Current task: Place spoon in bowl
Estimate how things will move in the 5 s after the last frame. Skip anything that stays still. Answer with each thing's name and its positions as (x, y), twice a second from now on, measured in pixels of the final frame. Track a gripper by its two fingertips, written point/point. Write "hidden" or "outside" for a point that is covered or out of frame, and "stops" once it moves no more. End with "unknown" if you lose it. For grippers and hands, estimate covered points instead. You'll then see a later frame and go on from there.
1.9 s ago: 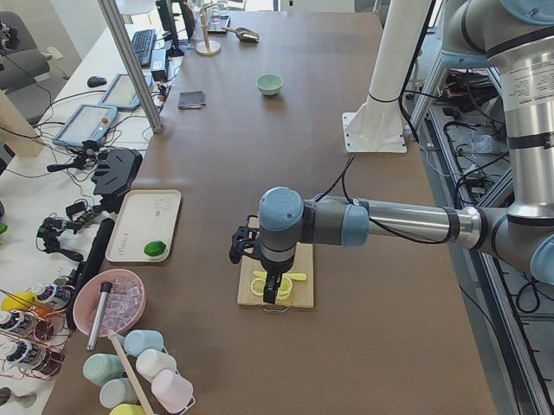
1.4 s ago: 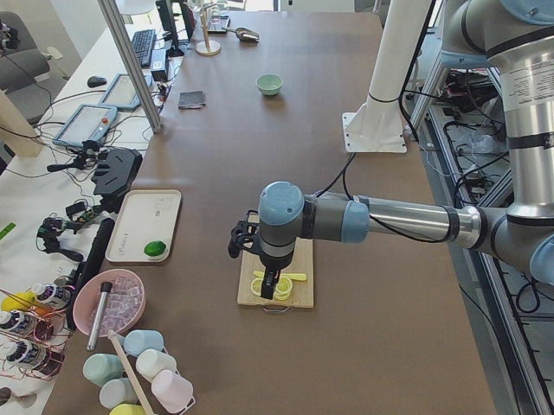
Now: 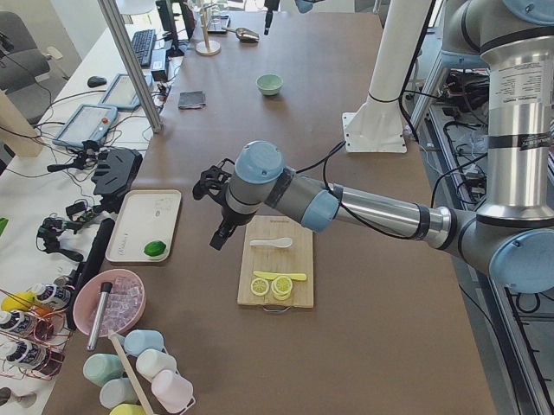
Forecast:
green bowl: (269, 85) (269, 86) (270, 89) (270, 92) (268, 112) (266, 127) stops
robot's left gripper: (218, 245)/(236, 220) (218, 244)/(236, 219) (218, 245)/(236, 220) (218, 245)/(236, 220) (218, 243)/(235, 218) (219, 242)/(236, 217) (227, 243)/(238, 216) (249, 251)/(253, 224) (259, 261)/(260, 238) (261, 254)/(262, 239) (261, 250)/(262, 239)
robot's right gripper: (266, 36)/(266, 31) (269, 74)/(272, 68) (272, 90)/(275, 85) (271, 91)/(272, 91) (272, 111)/(272, 110) (269, 125)/(270, 124) (252, 107)/(257, 100) (244, 65)/(246, 57) (254, 25)/(253, 19) (268, 7)/(266, 1) (272, 5)/outside

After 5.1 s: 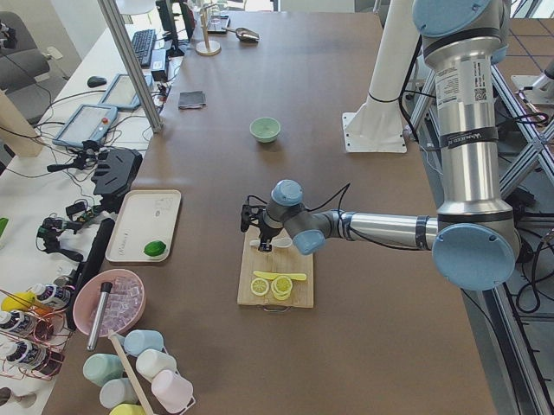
white spoon: (273, 243) (272, 242) (270, 232) (263, 185) (257, 138) (257, 133) stops
robot's left gripper: (261, 250)/(262, 239) (263, 251)/(264, 242) (260, 234)/(260, 230) (247, 190)/(246, 187) (250, 141)/(249, 138) (255, 129)/(254, 126) (257, 132)/(254, 119) (255, 140)/(253, 123) (236, 176)/(241, 159) (217, 260)/(233, 233) (241, 300)/(253, 269)
robot's right gripper: (272, 5)/outside (272, 4)/outside (272, 4)/outside (275, 4)/outside (279, 4)/outside (281, 4)/outside (283, 4)/outside (286, 6)/outside (287, 8)/(287, 1) stops

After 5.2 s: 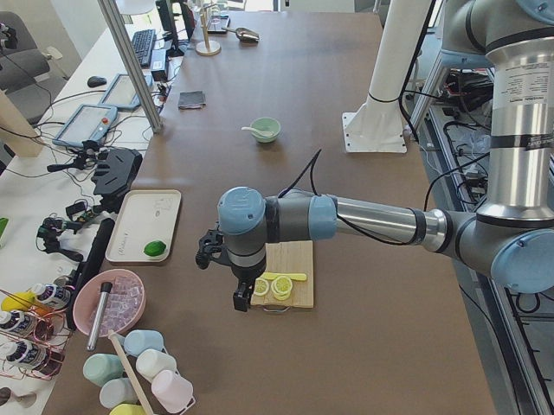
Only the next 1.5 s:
robot's left gripper: (250, 308)/(260, 276) (256, 303)/(262, 269) (262, 290)/(266, 257) (264, 290)/(268, 257)

